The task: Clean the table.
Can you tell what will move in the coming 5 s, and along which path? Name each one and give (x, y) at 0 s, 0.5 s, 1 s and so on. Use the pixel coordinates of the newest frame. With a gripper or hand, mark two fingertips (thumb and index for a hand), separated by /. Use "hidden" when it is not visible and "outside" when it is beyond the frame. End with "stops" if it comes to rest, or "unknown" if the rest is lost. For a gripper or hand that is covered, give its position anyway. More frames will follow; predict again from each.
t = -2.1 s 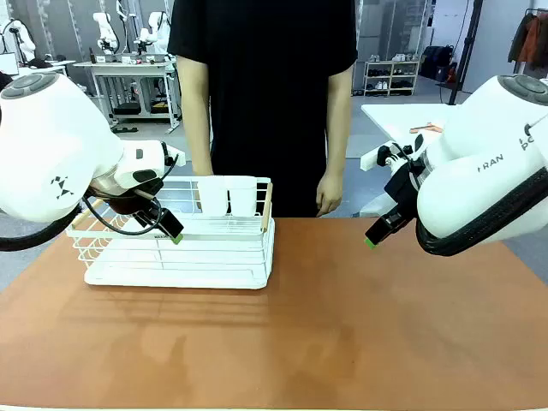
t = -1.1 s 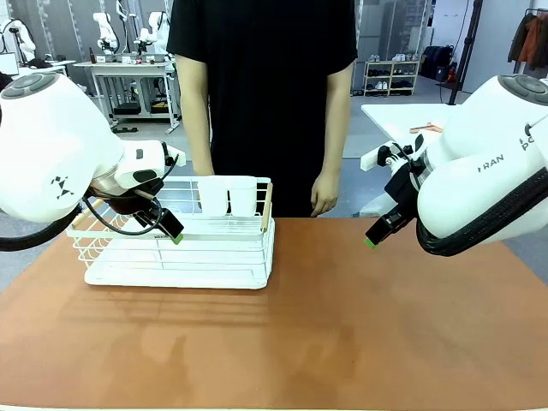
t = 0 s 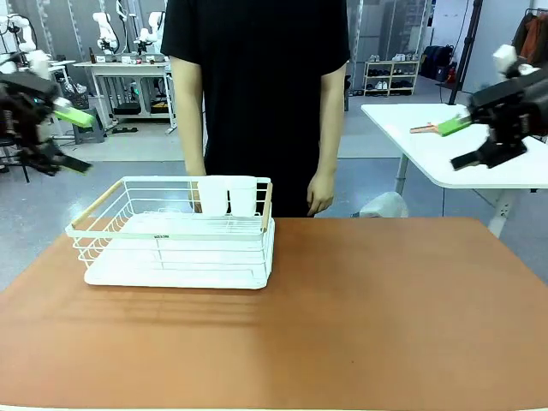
pink-handled lint roller: (432, 128) (432, 128) (432, 128) (432, 128) (432, 128) (432, 128) (432, 128) (442, 110) (415, 100) (313, 111) (258, 121)
hand on the left: (207, 203)/(205, 213) (207, 203)/(205, 213) (207, 203)/(205, 213) (210, 203)/(208, 214) (220, 204)/(218, 215) (270, 199)/(265, 211) (340, 186)/(334, 195) (322, 190)/(316, 200) (304, 182)/(303, 192) (279, 127)/(282, 146) (257, 108)/(262, 124)
hand on the right: (309, 205)/(308, 215) (308, 204)/(307, 214) (307, 203)/(306, 212) (307, 197)/(306, 206) (311, 178)/(309, 187) (381, 139)/(388, 143) (409, 121)/(425, 120) (429, 114)/(438, 118) (408, 106)/(413, 113) (315, 113)/(319, 126) (281, 122)/(293, 136)
robot's left gripper: (93, 130)/(94, 171) outside outside stops
robot's right gripper: (447, 164)/(436, 132) (542, 164)/(543, 118) outside outside stops

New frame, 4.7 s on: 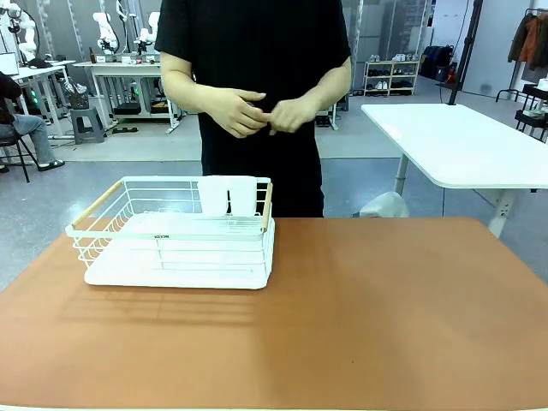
pink-handled lint roller: (259, 118) (258, 122) (171, 139) (158, 147) (154, 145) (148, 146) (142, 148) (138, 150) (137, 154) stops
hand on the left: (265, 95)/(269, 119) (252, 116)/(257, 127) (169, 132)/(157, 144) (157, 141)/(140, 153) (150, 139)/(133, 152) (143, 139)/(127, 153) (137, 140)/(121, 155) (132, 142)/(116, 156) stops
hand on the right: (268, 117)/(271, 133) (290, 126)/(307, 138) (345, 184)/(347, 194) (349, 206)/(351, 214) (346, 207)/(347, 215) (341, 206)/(340, 215) (334, 206)/(333, 216) (329, 205)/(327, 216) stops
robot's left gripper: outside outside outside outside outside (22, 101)/(13, 155) (92, 105)/(82, 154) (113, 127)/(102, 171) (116, 128)/(106, 171) (120, 133)/(114, 165) (121, 144)/(119, 154)

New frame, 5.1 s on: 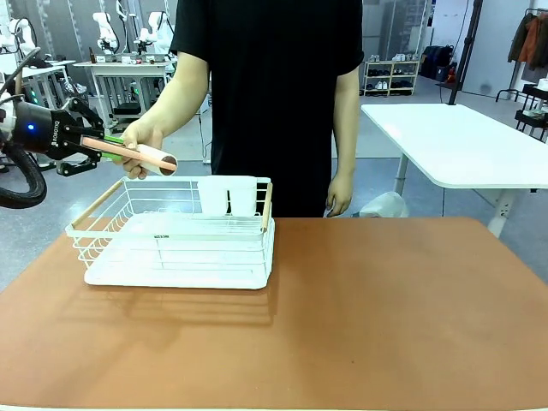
pink-handled lint roller: (137, 155) (137, 153) (137, 153) (137, 153) (137, 153) (137, 153) (137, 153) (137, 152) (113, 143) (89, 134) (83, 132)
hand on the left: (132, 146)/(116, 160) (133, 146)/(116, 160) (179, 154)/(167, 166) (226, 162)/(218, 172) (216, 187)/(211, 196) (205, 201)/(202, 212) (204, 201)/(200, 212) (200, 201)/(196, 212) (171, 202)/(165, 212) (141, 204)/(133, 212) (130, 208)/(119, 218)
hand on the right: (328, 205)/(327, 217) (329, 206)/(328, 217) (324, 209)/(325, 218) (319, 212)/(322, 219) (317, 212)/(320, 220) (315, 212)/(318, 219) (316, 212)/(319, 219) (313, 212)/(317, 220) (310, 212)/(311, 219) (306, 212)/(304, 218) (294, 212)/(294, 223)
robot's left gripper: (121, 146)/(119, 152) (121, 146)/(120, 152) (121, 144)/(119, 154) (121, 144)/(119, 154) (121, 144)/(119, 154) (121, 144)/(119, 154) (121, 144)/(119, 154) (121, 142)/(119, 152) (103, 130)/(96, 138) (75, 116)/(67, 124) (69, 113)/(61, 121)

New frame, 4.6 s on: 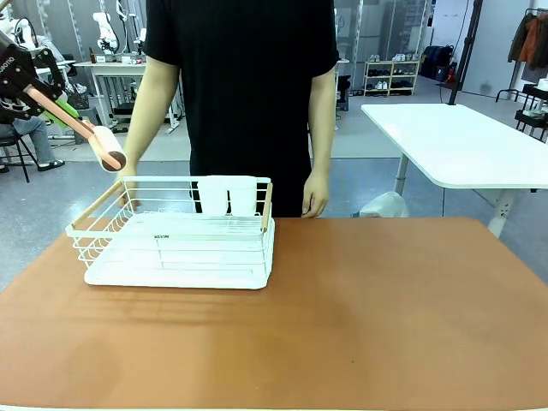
white wire dish rack: (175, 234) (175, 234) (175, 234) (179, 223) (246, 189) (340, 162) (353, 155) (309, 144) (281, 138) (279, 135) (307, 137)
pink-handled lint roller: (84, 133) (82, 132) (81, 130) (81, 130) (81, 131) (78, 132) (99, 163) (119, 202) (132, 218) (153, 233) (161, 232)
hand on the left: (135, 204)/(127, 212) (129, 208)/(117, 219) (122, 213)/(107, 227) (129, 202)/(110, 220) (184, 171)/(156, 184) (262, 153)/(245, 171) (272, 144)/(259, 164) (242, 132)/(224, 151) (217, 128)/(201, 147) (218, 124)/(203, 142) (245, 123)/(231, 140)
hand on the right: (305, 212)/(303, 218) (291, 213)/(292, 225) (277, 214)/(281, 232) (277, 207)/(280, 229) (330, 175)/(336, 194) (393, 155)/(401, 171) (396, 151)/(405, 168) (366, 144)/(379, 161) (336, 134)/(347, 151) (334, 130)/(344, 147) (360, 139)/(369, 155)
robot's left gripper: (75, 116)/(66, 123) (70, 114)/(61, 121) (71, 114)/(62, 122) (71, 114)/(62, 122) (71, 114)/(62, 122) (71, 115)/(62, 122) (95, 145)/(86, 148) (118, 193)/(111, 196) (117, 195)/(109, 197) (148, 217)/(141, 219) (154, 217)/(148, 220)

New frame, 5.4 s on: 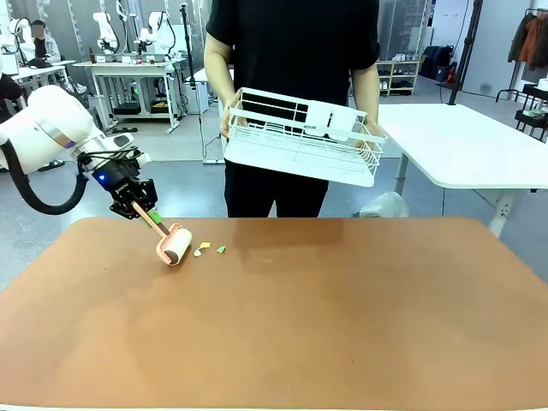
white wire dish rack: (304, 138) (304, 137) (304, 137) (303, 137) (301, 137) (289, 136) (259, 135) (236, 139) (236, 147) (262, 179) (264, 204)
pink-handled lint roller: (166, 237) (205, 240) (244, 243) (206, 212) (150, 173) (90, 148) (80, 150) stops
hand on the left: (244, 122)/(229, 139) (246, 122)/(230, 138) (248, 122)/(232, 138) (246, 123)/(230, 138) (244, 124)/(228, 138) (233, 125)/(216, 140) (202, 126)/(187, 140) (179, 129)/(166, 144) (177, 134)/(165, 150) (192, 161)/(180, 176) (179, 173)/(174, 188)
hand on the right: (358, 141)/(367, 157) (359, 141)/(367, 156) (359, 140)/(367, 155) (358, 139)/(367, 154) (357, 138)/(366, 153) (346, 135)/(355, 150) (319, 132)/(328, 145) (297, 133)/(306, 147) (296, 136)/(306, 151) (326, 166)/(337, 179) (341, 181)/(347, 195)
robot's left gripper: (160, 223)/(154, 226) (202, 227)/(197, 231) (244, 230)/(239, 235) (245, 218)/(239, 222) (198, 155)/(191, 160) (81, 127)/(70, 129) stops

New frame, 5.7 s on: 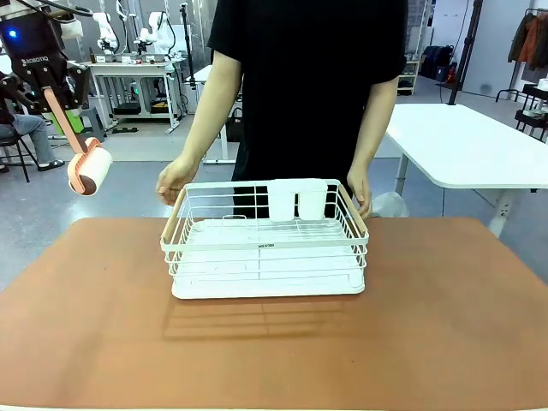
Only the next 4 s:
pink-handled lint roller: (81, 150) (81, 150) (81, 150) (90, 151) (106, 154) (122, 168) (126, 188) (122, 210) (116, 225)
yellow paper scrap: hidden hidden hidden hidden hidden (115, 192) (112, 205) (108, 227) (102, 241)
hand on the left: (161, 189)/(166, 204) (219, 194)/(215, 204) (235, 193)/(233, 204) (220, 193)/(217, 205) (189, 192)/(184, 204) (190, 194)/(185, 205) (203, 198)/(198, 208) (219, 201)/(214, 211) (223, 203)/(220, 212)
hand on the right: (360, 202)/(362, 218) (354, 204)/(356, 214) (340, 206)/(341, 216) (313, 205)/(313, 216) (283, 203)/(283, 214) (288, 203)/(287, 214) (301, 203)/(299, 214) (313, 203)/(311, 214) (317, 203)/(315, 214)
robot's left gripper: (78, 131)/(67, 132) (78, 131)/(67, 132) (78, 131)/(67, 132) (82, 134)/(71, 135) (98, 137)/(89, 142) (123, 153)/(118, 160) (115, 179)/(112, 185) (113, 199)/(111, 205) (108, 212)/(104, 220)

